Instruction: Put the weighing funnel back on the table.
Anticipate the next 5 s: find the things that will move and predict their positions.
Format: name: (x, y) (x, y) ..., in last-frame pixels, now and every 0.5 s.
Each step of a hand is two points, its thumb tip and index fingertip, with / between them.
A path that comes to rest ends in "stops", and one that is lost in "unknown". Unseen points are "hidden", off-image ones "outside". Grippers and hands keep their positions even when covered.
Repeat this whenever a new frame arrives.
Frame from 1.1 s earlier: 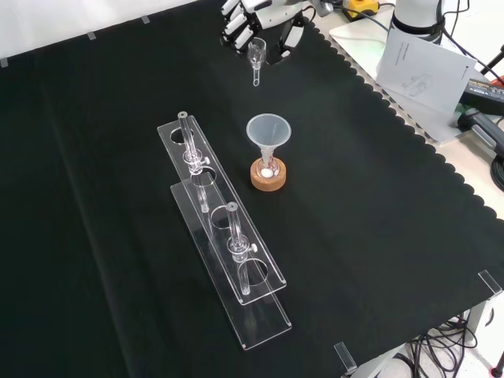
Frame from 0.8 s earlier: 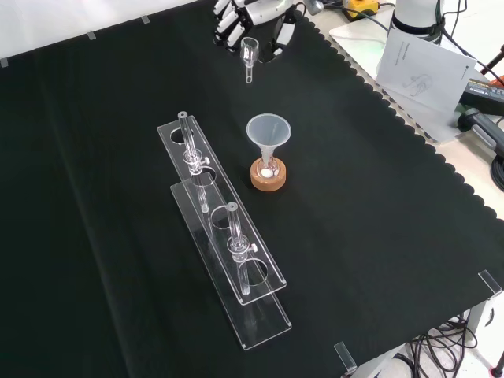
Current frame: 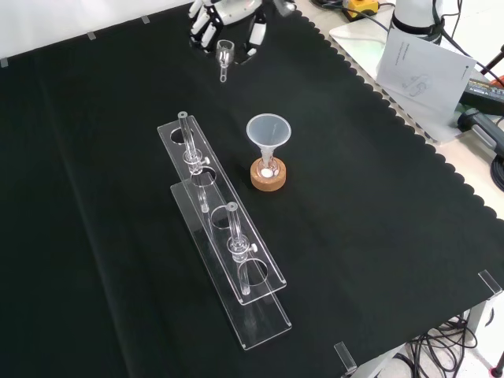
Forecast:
clear glass weighing funnel: (225, 57) (206, 61) (189, 66) (180, 84) (178, 98) (176, 110) (174, 123) (174, 130) (175, 135) stops
white five-fingered robot hand: (236, 62)/(215, 53) (217, 65)/(195, 55) (201, 70)/(179, 61) (193, 87)/(170, 80) (190, 100)/(167, 94) (188, 112)/(165, 107) (186, 124)/(163, 120) (187, 131)/(163, 127) (187, 135)/(164, 132) stops

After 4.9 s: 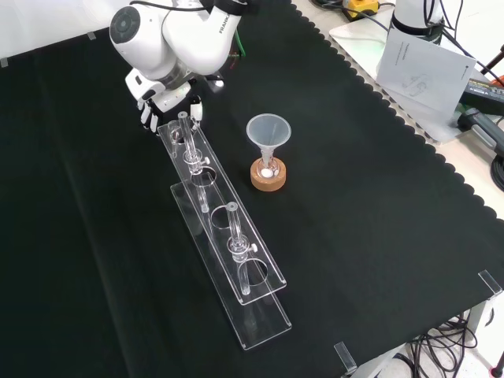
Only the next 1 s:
white five-fingered robot hand: (187, 136)/(163, 132) (195, 137)/(153, 135) (201, 132)/(151, 130)

